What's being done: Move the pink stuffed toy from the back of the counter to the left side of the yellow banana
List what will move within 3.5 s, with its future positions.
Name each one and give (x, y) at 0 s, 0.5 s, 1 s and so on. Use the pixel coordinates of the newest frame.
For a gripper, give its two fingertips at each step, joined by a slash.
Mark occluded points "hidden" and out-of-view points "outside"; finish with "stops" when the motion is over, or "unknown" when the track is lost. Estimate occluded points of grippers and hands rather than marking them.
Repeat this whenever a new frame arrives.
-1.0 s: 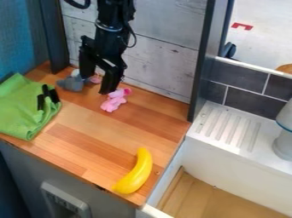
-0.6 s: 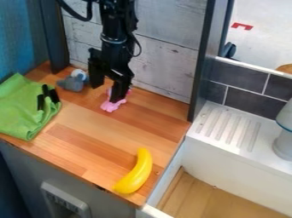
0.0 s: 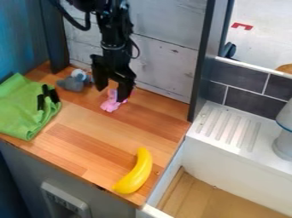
pink stuffed toy: (115, 100) (116, 101) (116, 104) (112, 118) (104, 139) (96, 161) (95, 165) (95, 165)
black robot gripper: (101, 90)/(121, 102) (108, 104)/(124, 111) (110, 109)/(122, 114) (104, 124)/(119, 130) (94, 144)/(111, 152) (84, 164)/(103, 174) (69, 129)/(99, 140) (51, 83)/(80, 93)

